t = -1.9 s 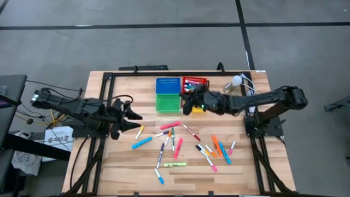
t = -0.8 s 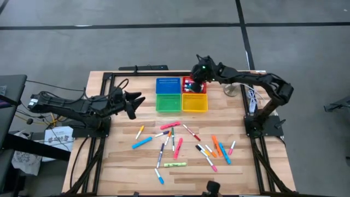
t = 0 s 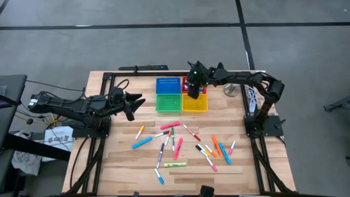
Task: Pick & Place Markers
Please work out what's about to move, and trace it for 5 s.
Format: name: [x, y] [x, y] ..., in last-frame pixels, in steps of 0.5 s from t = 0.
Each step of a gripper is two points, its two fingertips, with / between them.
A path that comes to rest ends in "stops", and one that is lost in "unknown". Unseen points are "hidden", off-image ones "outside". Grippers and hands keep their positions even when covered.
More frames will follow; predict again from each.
robot's left gripper: [143, 95]/[146, 99] [143, 96]/[145, 101] [145, 100]/[146, 106] [146, 104]/[146, 109] [144, 111]/[145, 116] [134, 132]/[134, 138] [133, 143]/[134, 149] [135, 143]/[136, 149] [136, 142]/[137, 148] [136, 142]/[137, 145] [139, 140]/[140, 142]
robot's right gripper: [188, 88]/[190, 83] [188, 82]/[190, 77] [196, 94]/[197, 91] [198, 108]/[200, 105] [196, 112]/[198, 109] [195, 116]/[196, 113] stops

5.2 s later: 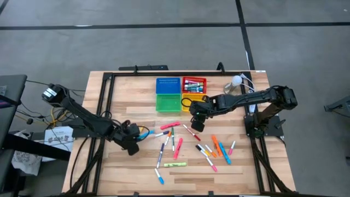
blue highlighter: [144, 135] [147, 112] [152, 98] [154, 92] [152, 76] [156, 68] [165, 72] [171, 75] [170, 77] [169, 78] [168, 81]
robot's left gripper: [140, 137]/[141, 139] [145, 115]/[146, 118] [150, 98]/[152, 100] [152, 97]/[153, 100] [150, 80]/[152, 82] [151, 66]/[152, 68] [162, 70]/[163, 72] [168, 79]/[169, 81] [165, 80]/[166, 82] [163, 82]/[163, 85] [163, 82]/[164, 84]
robot's right gripper: [194, 117]/[196, 114] [192, 116]/[193, 114] [191, 116]/[192, 113] [189, 116]/[191, 113] [186, 98]/[188, 95] [182, 89]/[184, 87] [186, 84]/[187, 82] [186, 85]/[187, 83] [185, 88]/[186, 85] stops

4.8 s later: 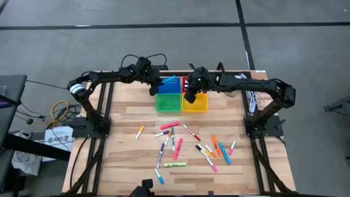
robot's left gripper: [163, 82]/[164, 84] [163, 82]/[164, 85] [163, 81]/[164, 85] [167, 86]/[167, 90] [161, 99]/[161, 103] [155, 119]/[155, 123] [161, 116]/[161, 121] [165, 121]/[165, 126] [164, 124]/[164, 129] stops
robot's right gripper: [185, 88]/[186, 85] [185, 88]/[186, 85] [185, 88]/[186, 85] [184, 91]/[185, 88] [183, 99]/[184, 97] [180, 114]/[181, 112] [183, 132]/[184, 129] [188, 133]/[189, 130] stops

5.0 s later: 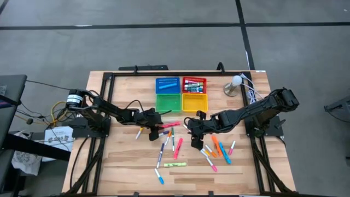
pink highlighter: [170, 125] [171, 125] [171, 125] [173, 114] [171, 104] [170, 93] [168, 83] stops
robot's left gripper: [163, 124]/[164, 128] [163, 126]/[164, 128] [164, 125]/[164, 127] [166, 116]/[166, 118] [161, 98]/[162, 100] [155, 85]/[155, 85] [157, 87]/[157, 87] [165, 113]/[165, 113] [163, 136]/[163, 136] [163, 151]/[163, 153] [176, 154]/[176, 159]
robot's right gripper: [188, 133]/[189, 130] [188, 133]/[189, 130] [188, 133]/[189, 130] [188, 133]/[189, 130] [188, 133]/[189, 130] [188, 131]/[189, 128] [188, 129]/[189, 126] [186, 129]/[187, 126] [188, 142]/[189, 138] [193, 142]/[193, 138] [202, 151]/[202, 147]

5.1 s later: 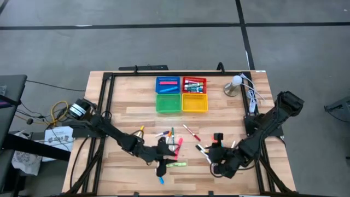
light green highlighter: [175, 165] [175, 165] [174, 166] [173, 166] [176, 166] [180, 166] [184, 154] [183, 134] [166, 105] [160, 89] [162, 82]
robot's left gripper: [177, 157]/[177, 162] [175, 163]/[176, 168] [172, 164]/[173, 169] [171, 164]/[172, 169] [173, 166]/[173, 169] [178, 168]/[178, 171] [184, 155]/[185, 157] [184, 138]/[185, 141] [164, 104]/[165, 106] [153, 85]/[154, 87] [158, 81]/[158, 84]
robot's right gripper: [205, 152]/[205, 149] [210, 160]/[210, 157] [210, 161]/[209, 157] [208, 163]/[208, 159] [208, 163]/[207, 159] [207, 162]/[207, 158] [202, 153]/[202, 150] [199, 146]/[200, 142] [184, 130]/[184, 126] [177, 116]/[179, 114] [176, 124]/[177, 121]

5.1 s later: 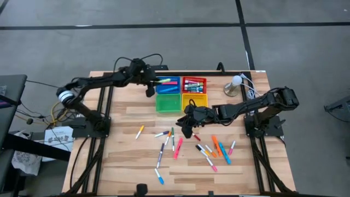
light green highlighter: [162, 81] [166, 85] [168, 91] stops
robot's left gripper: [161, 81]/[161, 83] [164, 82]/[165, 85] [165, 83]/[166, 88] [163, 102]/[163, 105] [163, 129]/[164, 132] [172, 153]/[171, 156] [192, 146]/[193, 149] [178, 138]/[179, 140] [179, 142]/[181, 144] [179, 145]/[181, 147] [172, 149]/[173, 153]
robot's right gripper: [176, 124]/[177, 121] [176, 124]/[177, 122] [176, 124]/[177, 122] [184, 138]/[185, 135] [200, 147]/[200, 144] [205, 158]/[206, 155] [212, 166]/[213, 162] [211, 167]/[211, 163] [207, 162]/[208, 159] stops

